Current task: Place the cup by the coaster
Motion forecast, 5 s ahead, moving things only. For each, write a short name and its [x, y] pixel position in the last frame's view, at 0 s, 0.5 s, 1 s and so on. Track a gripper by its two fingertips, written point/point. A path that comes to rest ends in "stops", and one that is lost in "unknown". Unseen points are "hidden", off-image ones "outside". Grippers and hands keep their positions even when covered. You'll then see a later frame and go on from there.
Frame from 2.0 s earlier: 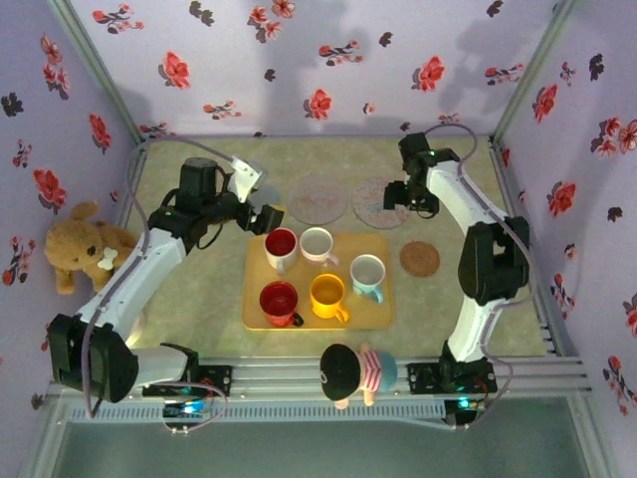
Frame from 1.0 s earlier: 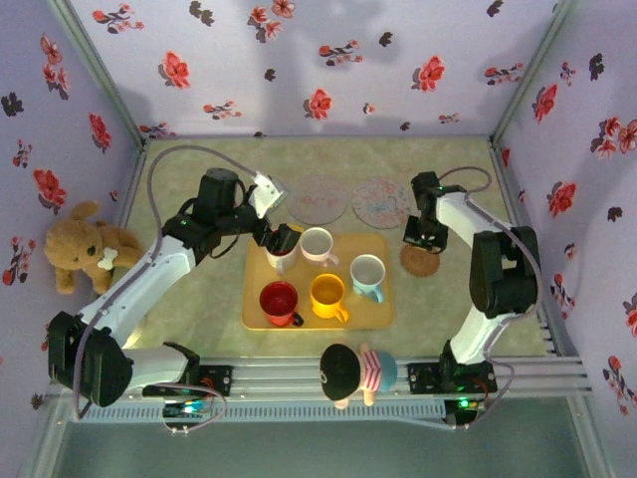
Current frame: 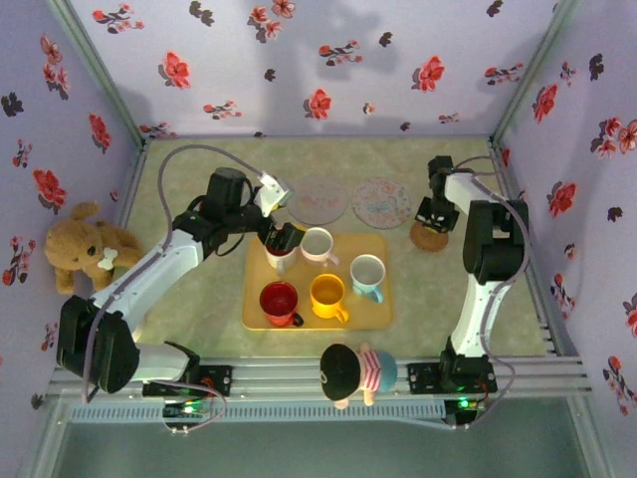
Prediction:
woven tan coaster: [429, 235] [435, 217] [436, 210] [435, 209] [435, 208] [435, 208] hidden hidden hidden [435, 208] [435, 208]
robot's left gripper: [286, 204]/[306, 230] [287, 202]/[307, 227] [287, 202]/[307, 227] [287, 202]/[307, 226] [278, 194]/[303, 217] [240, 188]/[275, 198] [239, 232]/[276, 231] [256, 286]/[295, 280] [257, 324]/[293, 315] [264, 329]/[302, 321] [262, 322]/[298, 312]
robot's right gripper: [432, 229]/[432, 229] [439, 207]/[440, 207] [439, 204]/[439, 204] [434, 201]/[441, 204] [431, 184]/[452, 192] [398, 187]/[433, 193] [379, 211]/[413, 211] [367, 242]/[397, 236] [367, 266]/[396, 259] [375, 267]/[405, 259] [374, 265]/[405, 258]

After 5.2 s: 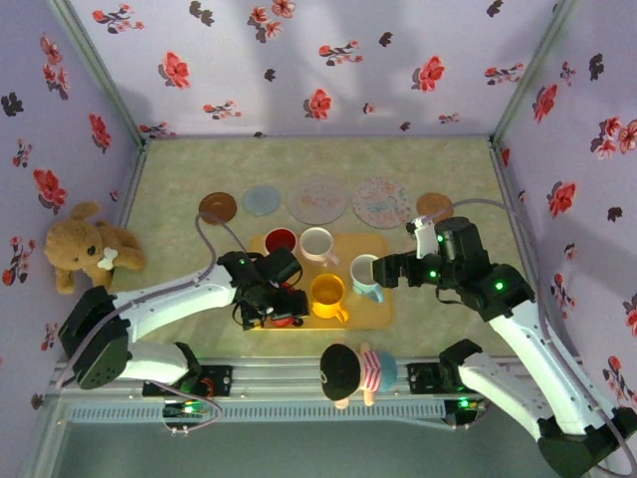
red mug with black handle: [280, 304] [275, 304] [272, 303] [271, 303] [270, 303] [268, 304] [268, 304] [265, 301] [261, 299] [252, 296] [227, 282]
robot's left gripper: [264, 323]/[301, 314] [256, 318]/[294, 316] [244, 317]/[283, 318] [254, 328]/[289, 327] [254, 328]/[283, 325] [245, 330]/[272, 329] [256, 324]/[279, 324] [257, 322]/[272, 323] [258, 319]/[263, 320] [246, 322]/[252, 322] [219, 305]/[225, 305]
robot's right gripper: [374, 265]/[405, 258] [374, 267]/[405, 260] [372, 265]/[402, 258] [370, 264]/[401, 258] [368, 264]/[398, 258] [367, 263]/[397, 257] [367, 264]/[396, 258] [366, 263]/[395, 257] [367, 263]/[397, 258] [367, 263]/[396, 258] [359, 249]/[387, 243]

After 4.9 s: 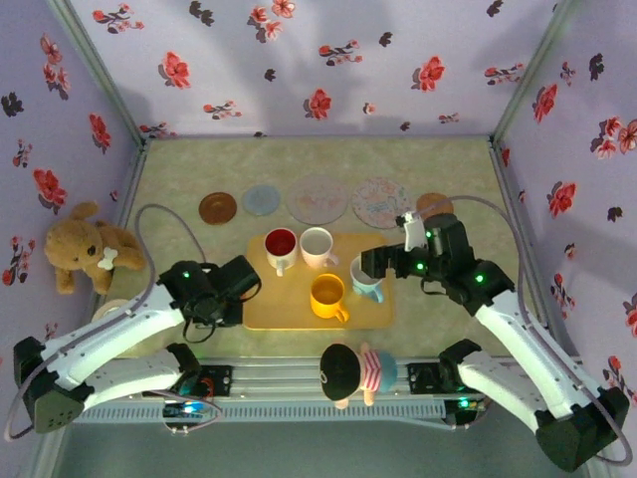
red mug with black handle: [228, 291] [221, 247] [231, 199] [234, 186] [225, 184] [218, 190] [211, 194] stops
robot's left gripper: [222, 315]/[228, 315] [213, 274]/[219, 273] [226, 226]/[231, 225] [239, 207]/[245, 206] [223, 204]/[228, 204] [217, 208]/[222, 207] [211, 215]/[216, 215] [211, 214]/[216, 213] [212, 214]/[216, 213] [211, 217]/[216, 216] [208, 222]/[218, 220]
robot's right gripper: [362, 256]/[390, 250] [348, 226]/[376, 220] [337, 209]/[366, 205] [328, 191]/[357, 189] [320, 188]/[348, 186] [310, 187]/[337, 186] [303, 185]/[329, 183] [300, 187]/[326, 185] [299, 189]/[325, 187] stops

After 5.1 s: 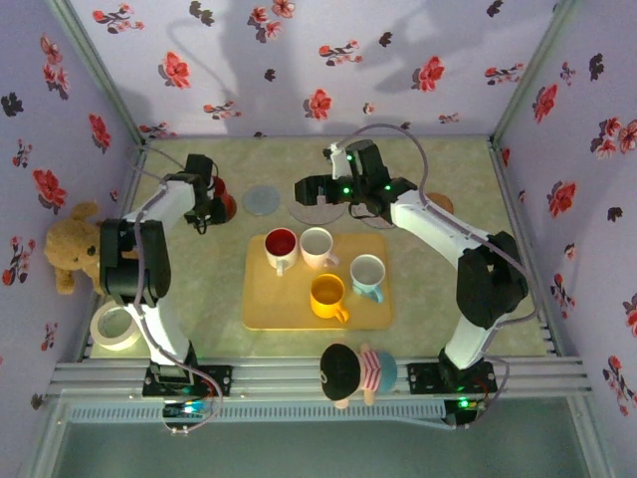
white mug with red interior: [282, 250] [282, 250] [282, 250] [282, 250] [282, 250] [282, 250] [282, 250] [282, 249] [284, 249] [282, 246] [271, 239]
robot's left gripper: [207, 223]/[218, 220] [194, 210]/[217, 205] [203, 205]/[241, 204] [220, 237]/[258, 243] [248, 261]/[282, 270] [263, 272]/[292, 278] [273, 270]/[294, 273] [275, 268]/[291, 270] [278, 269]/[289, 270] [280, 268]/[284, 269] [265, 263]/[269, 263]
robot's right gripper: [296, 192]/[322, 188] [297, 195]/[324, 190] [312, 209]/[340, 199] [332, 228]/[363, 215] [348, 247]/[383, 232] [355, 252]/[389, 239] [353, 251]/[387, 238] [350, 253]/[385, 240] [351, 252]/[385, 240] [349, 251]/[384, 239] [344, 248]/[378, 234]

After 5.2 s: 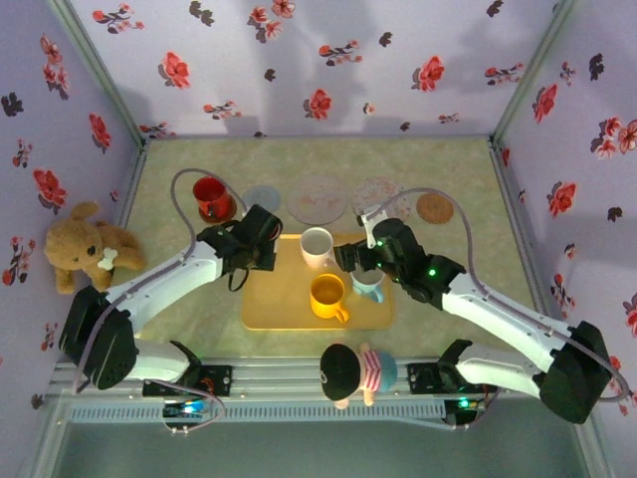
white mug with red interior: [267, 236] [254, 203] [255, 191] [257, 187] [258, 189] stops
robot's left gripper: [259, 254]/[264, 254] [248, 222]/[253, 223] [254, 203]/[258, 204] [255, 202]/[259, 202] [256, 202]/[260, 202] [255, 207]/[260, 207] [248, 204]/[266, 204] [232, 181]/[265, 180] [216, 176]/[254, 180] [220, 222]/[254, 235] [230, 253]/[258, 274]
robot's right gripper: [341, 246]/[374, 232] [328, 240]/[361, 225] [320, 235]/[352, 221] [323, 227]/[355, 215] [321, 228]/[353, 215] [321, 228]/[353, 215] [321, 228]/[353, 215] [326, 228]/[358, 214] [333, 240]/[366, 224] [338, 262]/[370, 244] [346, 299]/[371, 282]

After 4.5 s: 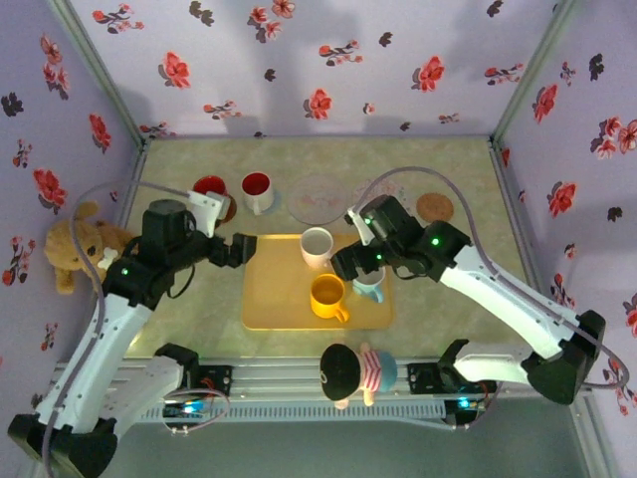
yellow mug: [328, 297] [328, 297] [328, 297] [328, 297] [327, 296] [323, 295] [322, 289] [317, 252] [312, 215] [315, 198] [323, 190]
robot's left gripper: [220, 222]/[254, 236] [230, 253]/[258, 275] [236, 266]/[259, 293] [240, 271]/[261, 300] [240, 273]/[261, 301] [241, 273]/[262, 301] [241, 271]/[262, 299] [240, 257]/[263, 286] [243, 238]/[267, 266] [248, 219]/[272, 243] [251, 216]/[274, 237]
robot's right gripper: [339, 262]/[370, 244] [346, 300]/[371, 283] [338, 320]/[358, 303] [335, 320]/[352, 306] [337, 317]/[349, 307] [336, 312]/[341, 308] [335, 309]/[340, 305] [314, 287]/[319, 282] [318, 233]/[323, 230] [328, 211]/[333, 209] [332, 202]/[337, 200]

